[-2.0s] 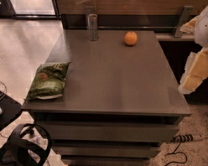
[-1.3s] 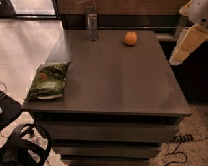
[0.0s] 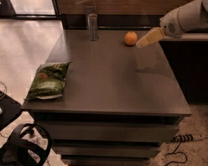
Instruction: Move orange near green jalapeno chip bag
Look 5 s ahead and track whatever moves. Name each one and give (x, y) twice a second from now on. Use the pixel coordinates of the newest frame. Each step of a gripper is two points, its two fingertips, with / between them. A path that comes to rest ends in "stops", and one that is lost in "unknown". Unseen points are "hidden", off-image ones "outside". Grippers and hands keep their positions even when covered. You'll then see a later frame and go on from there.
orange: (131, 39) (131, 39) (131, 39) (131, 39) (131, 39) (131, 39) (131, 39) (129, 39) (129, 39) (128, 39) (125, 39)
robot gripper: (138, 45)/(161, 25) (134, 46)/(157, 27) (134, 44)/(156, 27) (131, 42)/(153, 27) (129, 41)/(150, 28) (124, 42)/(144, 30) (120, 43)/(135, 33) (121, 42)/(129, 34) (121, 41)/(126, 35) (121, 41)/(125, 35) (119, 41)/(123, 35)

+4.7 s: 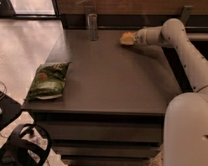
orange: (128, 39) (126, 39) (126, 37) (121, 43) (116, 48) (113, 50) (110, 53) (101, 62) (93, 67) (84, 73) (79, 76)
robot gripper: (121, 41)/(125, 35) (119, 40)/(123, 35) (119, 39)/(124, 34) (114, 45)/(118, 39) (108, 52)/(112, 44) (105, 54)/(110, 46) (102, 56)/(107, 48) (93, 66)/(98, 57) (84, 72)/(90, 62) (76, 78)/(81, 67) (71, 81)/(76, 70)

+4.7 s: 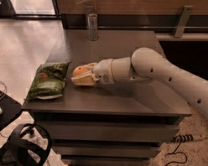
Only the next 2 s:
orange: (81, 75) (78, 77) (74, 78) stops
robot gripper: (73, 80)/(78, 69) (69, 82)/(75, 70) (66, 83)/(72, 72) (65, 84)/(71, 72) (64, 85)/(71, 71)

